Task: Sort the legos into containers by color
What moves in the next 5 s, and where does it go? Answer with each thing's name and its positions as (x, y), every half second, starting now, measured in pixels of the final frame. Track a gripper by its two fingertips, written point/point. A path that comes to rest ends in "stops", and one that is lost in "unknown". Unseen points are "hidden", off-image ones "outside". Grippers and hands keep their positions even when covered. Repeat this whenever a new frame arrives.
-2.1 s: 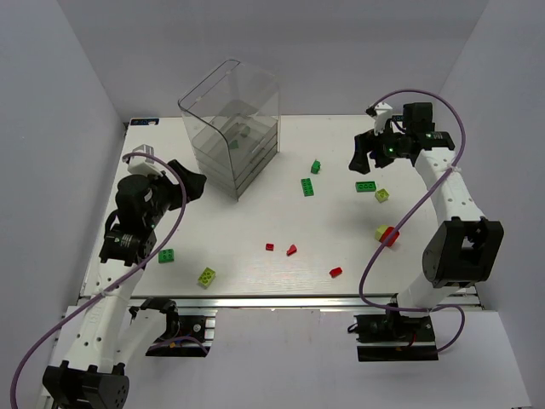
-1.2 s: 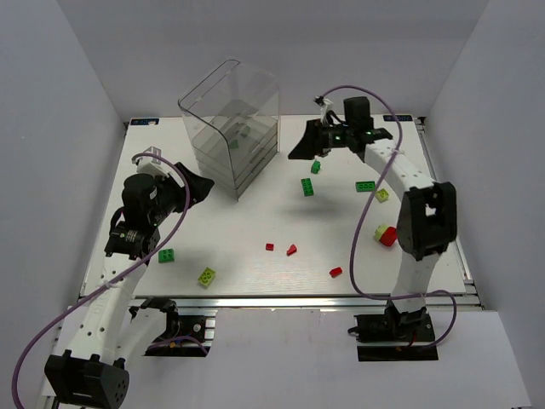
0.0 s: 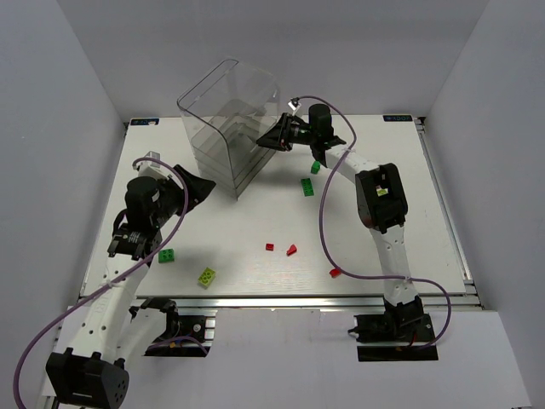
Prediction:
robot's left gripper: (198, 193)/(214, 183) (208, 192)/(222, 182) (217, 184)/(230, 176) (231, 158)/(245, 152) (241, 150)/(256, 144) (254, 137)/(258, 135) (249, 122)/(252, 120) (247, 119)/(250, 118) (243, 123)/(246, 121) stops
robot's right gripper: (256, 142)/(258, 144) (262, 144)/(262, 145) (275, 131)/(275, 131) (277, 126)/(277, 126) (276, 122)/(276, 122) (275, 119)/(277, 124) (287, 148)/(291, 140) (333, 257)/(323, 237) (347, 283)/(335, 264) (335, 271)/(328, 258) (332, 270)/(329, 263)

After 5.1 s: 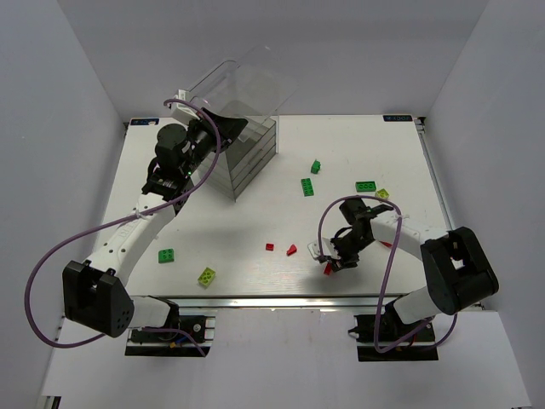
red rectangular lego: (329, 268) (327, 268) (315, 248) (286, 181) (267, 155) (250, 134) (246, 138) (248, 148) stops
robot's left gripper: (243, 122)/(246, 120) (243, 122)/(246, 120) (243, 125)/(246, 123) (243, 124)/(246, 122) (241, 117)/(244, 115) (240, 110)/(243, 108) (240, 107)/(242, 105) (240, 108)/(242, 105) (240, 115)/(242, 112) (239, 119)/(242, 117) (239, 120)/(242, 118)
robot's right gripper: (333, 271)/(328, 261) (332, 275)/(323, 259) (325, 267)/(323, 264) (288, 186)/(288, 182) (258, 147)/(260, 144) (249, 135)/(251, 132) (240, 139)/(250, 125) (247, 152)/(247, 152) (279, 225)/(265, 203) (299, 253)/(289, 243) (292, 252)/(285, 241)

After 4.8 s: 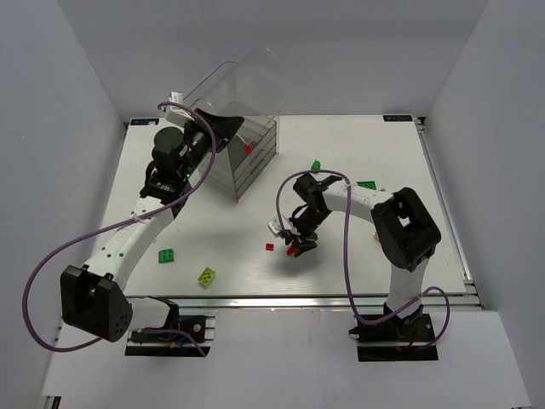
red sloped lego: (291, 250) (290, 250) (275, 205) (257, 157) (247, 145) (243, 145) (240, 158) stops
robot's left gripper: (239, 120)/(242, 118) (239, 120)/(242, 118) (239, 120)/(241, 118) (238, 118)/(241, 115) (237, 112)/(240, 110) (235, 103)/(237, 101) (235, 104)/(237, 102) (236, 110)/(239, 107) (236, 112)/(239, 109) stops
robot's right gripper: (294, 256)/(287, 245) (292, 252)/(288, 246) (277, 213)/(277, 209) (258, 159)/(260, 155) (248, 147)/(251, 143) (241, 147)/(247, 141) (245, 150)/(245, 150) (267, 217)/(261, 199) (278, 257)/(269, 241) (273, 251)/(269, 237) (270, 252)/(268, 242)

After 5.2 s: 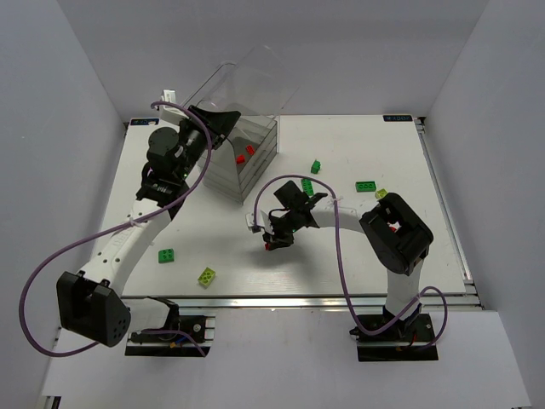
small red square lego: (268, 246) (263, 210) (251, 164) (245, 152) (242, 159) (241, 166) stops
robot's right gripper: (268, 249)/(267, 245) (263, 212)/(264, 209) (251, 164)/(253, 162) (245, 155)/(247, 153) (237, 154)/(245, 148) (242, 165)/(245, 162) (259, 187)/(259, 186) (314, 186)/(324, 171) (365, 211)/(381, 193) (380, 247)/(395, 231) (382, 245)/(397, 228)

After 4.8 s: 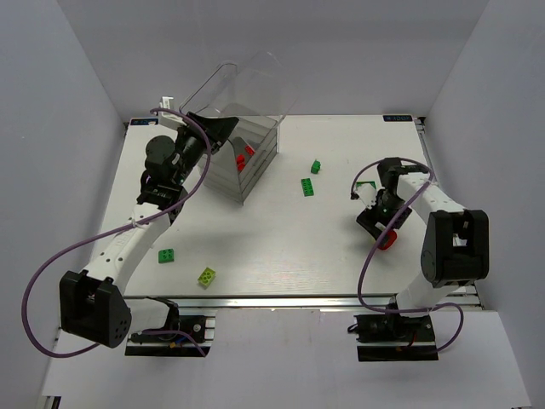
red rectangular lego: (250, 150) (250, 150) (250, 150) (250, 150) (250, 150) (250, 150) (250, 150) (250, 150) hidden hidden (261, 140)
red sloped lego: (240, 158) (240, 158) (240, 158) (240, 158) (240, 158) (240, 158) (240, 158) hidden hidden (253, 153) hidden
small red square lego: (241, 166) (241, 166) (241, 166) (241, 166) (241, 166) (241, 166) (241, 166) hidden hidden (254, 160) hidden
large red rounded lego: (387, 239) (386, 239) (385, 239) (383, 238) (376, 231) (363, 227) (347, 221) (315, 206) (303, 204) (301, 200) (295, 202)
lime green square lego: hidden hidden hidden hidden hidden hidden (342, 214) (310, 198) (297, 196) (295, 193) (289, 197)
robot's left gripper: (233, 120)/(236, 118) (232, 120)/(234, 118) (232, 120)/(235, 118) (232, 120)/(235, 118) (232, 131)/(238, 126) (228, 138)/(240, 126) (233, 146)/(237, 142) (261, 175)/(270, 165) (283, 180)/(295, 171) (276, 190)/(289, 182) (282, 199)/(297, 191)
robot's right gripper: (382, 246)/(396, 229) (379, 247)/(394, 230) (377, 255)/(392, 239) (378, 250)/(389, 238) (368, 237)/(377, 225) (361, 233)/(370, 222) (345, 229)/(348, 216) (310, 215)/(307, 196) (300, 214)/(297, 194) (298, 209)/(296, 188) (293, 211)/(291, 191)

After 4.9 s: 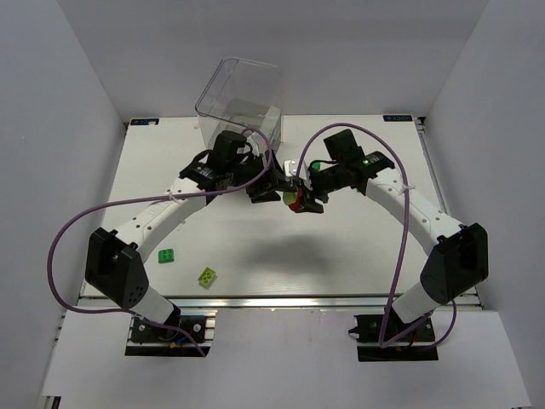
large red rounded lego: (295, 202) (295, 202) (298, 209) (311, 221) (327, 229) (332, 229) (333, 228) (334, 228) (332, 223) stops
lime green square lego: (290, 197) (288, 198) (285, 201) (276, 209) (259, 228) (248, 240) (246, 242) stops
robot's left gripper: (281, 198)/(296, 190) (286, 200)/(294, 196) (284, 202)/(292, 198) (276, 205)/(285, 202) (254, 236)/(263, 235) (241, 239)/(253, 237) (236, 241)/(255, 240) (238, 210)/(260, 208) (244, 172)/(248, 172) (229, 163)/(244, 158) (232, 158)/(247, 151)
robot's right gripper: (294, 211)/(291, 190) (293, 211)/(291, 191) (297, 219)/(294, 199) (311, 231)/(309, 212) (326, 237)/(325, 219) (331, 237)/(332, 221) (333, 238)/(335, 221) (334, 239)/(337, 218) (300, 158)/(308, 149) (278, 140)/(284, 145) (274, 136)/(277, 141)

